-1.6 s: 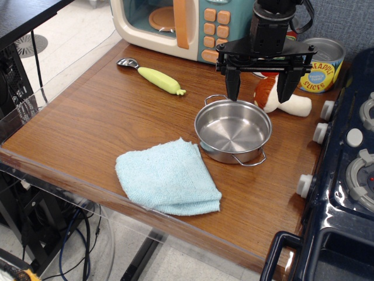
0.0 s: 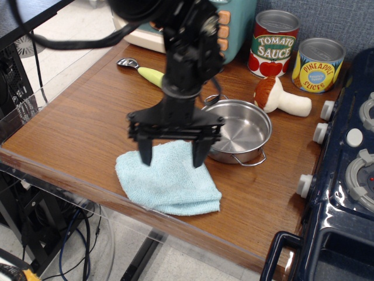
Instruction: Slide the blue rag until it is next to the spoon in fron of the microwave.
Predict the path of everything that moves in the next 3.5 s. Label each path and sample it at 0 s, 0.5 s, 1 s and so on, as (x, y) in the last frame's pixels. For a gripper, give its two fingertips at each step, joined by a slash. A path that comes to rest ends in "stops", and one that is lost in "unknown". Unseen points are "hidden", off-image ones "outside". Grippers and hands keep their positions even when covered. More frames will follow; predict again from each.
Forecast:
light blue rag: (168, 177) (168, 177) (171, 172) (147, 139) (126, 116) (108, 104) (100, 105) (100, 105)
black robot gripper: (147, 164)/(197, 167) (147, 185)/(192, 186) (151, 178)/(195, 176) (130, 143)/(169, 136) (110, 121)/(146, 112) (93, 109)/(128, 99) (81, 108)/(117, 97) (72, 80)/(111, 67)

